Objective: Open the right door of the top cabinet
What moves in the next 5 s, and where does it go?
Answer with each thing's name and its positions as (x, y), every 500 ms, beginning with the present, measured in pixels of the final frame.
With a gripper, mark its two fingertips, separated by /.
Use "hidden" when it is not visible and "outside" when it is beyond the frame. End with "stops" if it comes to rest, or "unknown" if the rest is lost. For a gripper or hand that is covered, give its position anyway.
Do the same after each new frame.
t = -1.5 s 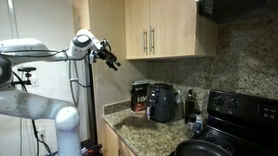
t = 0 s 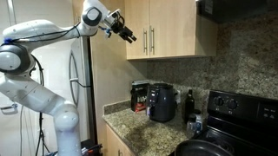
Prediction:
light wooden cabinet door with metal handle: (173, 28) (173, 28) (173, 28) (173, 28) (173, 28) (173, 28) (173, 28) (173, 28) (171, 28) (167, 28) (163, 28)
gripper: (136, 40)/(132, 42) (145, 34)/(140, 37) (148, 36)/(143, 38) (152, 40)/(148, 42) (154, 40)/(150, 42) (156, 40)/(153, 42) (153, 42)/(153, 42) (153, 42)/(153, 42) (150, 41)/(150, 41) (144, 39)/(144, 39) (137, 36)/(137, 36)

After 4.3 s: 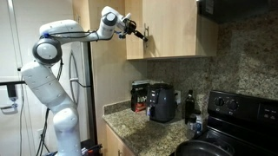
light wooden cabinet door with metal handle: (169, 28) (165, 28) (162, 28) stops
gripper: (147, 40)/(147, 40) (140, 37)/(140, 37) (133, 35)/(133, 35) (122, 40)/(122, 40) (123, 80)/(130, 76) (119, 76)/(126, 72) (120, 75)/(123, 74) (123, 73)/(125, 73) (127, 68)/(126, 69) (134, 56)/(133, 58) (140, 40)/(141, 43)

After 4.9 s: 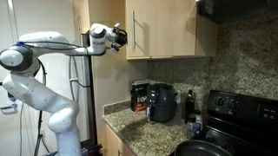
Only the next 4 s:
gripper: (140, 44)/(140, 47) (136, 31)/(139, 33) (121, 30)/(134, 27) (124, 68)/(136, 60) (130, 80)/(135, 73) (137, 72)/(139, 68) (140, 49)/(140, 50) (135, 32)/(139, 34) (129, 27)/(139, 25)

